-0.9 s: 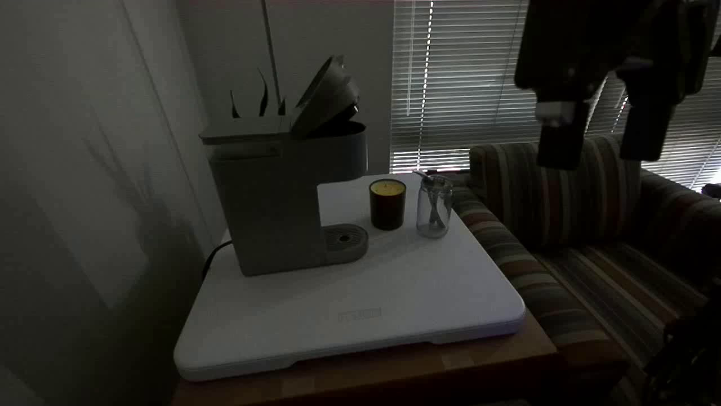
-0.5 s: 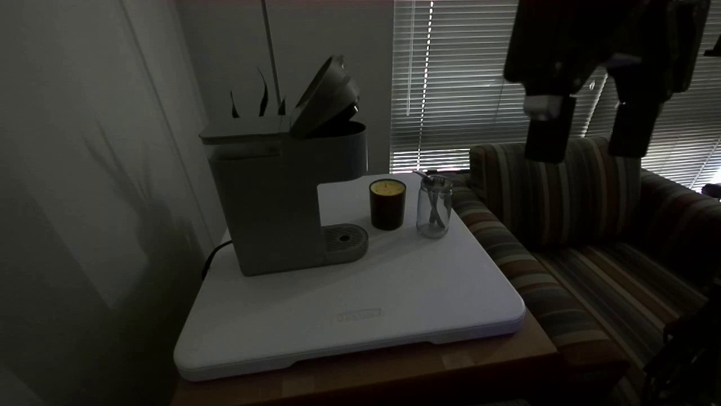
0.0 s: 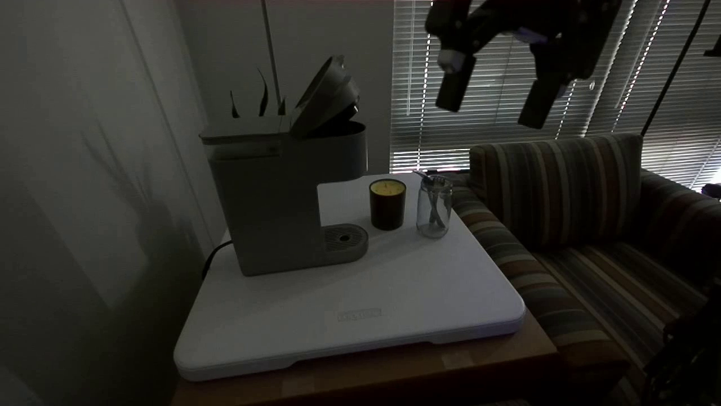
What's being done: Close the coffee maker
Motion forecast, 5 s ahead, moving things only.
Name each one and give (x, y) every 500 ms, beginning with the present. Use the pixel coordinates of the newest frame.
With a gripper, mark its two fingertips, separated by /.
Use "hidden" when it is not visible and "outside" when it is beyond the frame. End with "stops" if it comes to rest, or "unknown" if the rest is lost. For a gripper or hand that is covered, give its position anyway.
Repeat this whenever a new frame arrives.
gray coffee maker lid: (324, 98) (324, 98) (324, 98) (324, 98) (324, 98) (324, 98) (324, 98) (325, 99) (327, 106) (328, 112) (330, 115)
gripper: (525, 126)/(454, 113) (468, 117)/(400, 97) (465, 116)/(397, 96) (435, 87)/(375, 64) (391, 70)/(342, 42) (346, 54)/(295, 21) (318, 16)/outside (308, 67)/(295, 60) (316, 69)/(315, 68) (334, 84)/(333, 84) (349, 100)/(349, 100)

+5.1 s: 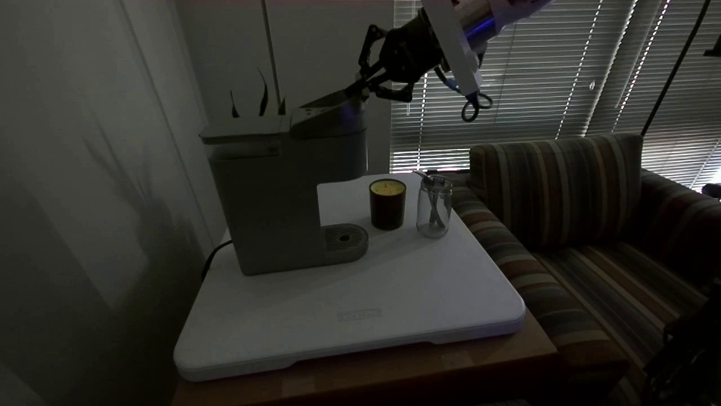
gripper: (348, 98)/(347, 98) (348, 102)/(348, 102) (355, 121)/(354, 120) (354, 123)/(354, 123) (355, 123)/(354, 122) (358, 110)/(358, 110) (378, 64)/(378, 64) (385, 10)/(384, 10) outside outside outside

